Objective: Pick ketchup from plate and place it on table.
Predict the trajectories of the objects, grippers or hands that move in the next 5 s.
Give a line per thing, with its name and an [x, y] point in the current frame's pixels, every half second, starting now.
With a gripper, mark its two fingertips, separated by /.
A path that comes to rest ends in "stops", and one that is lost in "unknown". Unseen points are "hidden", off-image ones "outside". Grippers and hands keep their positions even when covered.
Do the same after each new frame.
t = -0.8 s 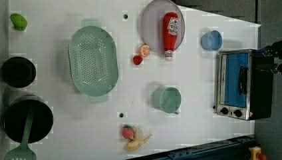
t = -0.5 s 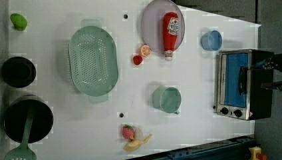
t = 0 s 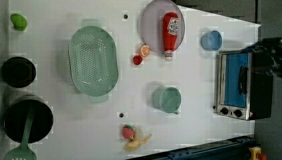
red ketchup bottle: [170, 34] [170, 34] [170, 34] [170, 34] [169, 34] [169, 34] [178, 33] [188, 31] [197, 40] [203, 60] [207, 80]
black robot gripper: [240, 51]/[251, 69] [202, 50]/[216, 60] [188, 40]/[203, 47] [175, 31]/[190, 36] [170, 30]/[183, 35] [165, 30]/[175, 34] [173, 28]/[182, 32] [182, 27]/[192, 30] [190, 36]/[200, 39] [197, 55]/[208, 59] [201, 75]/[212, 80]

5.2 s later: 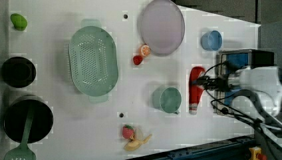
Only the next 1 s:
red ketchup bottle: [196, 88] [183, 93] [182, 94]
black robot gripper: [192, 82]/[201, 86] [182, 85]/[193, 91] [203, 76]/[218, 85]

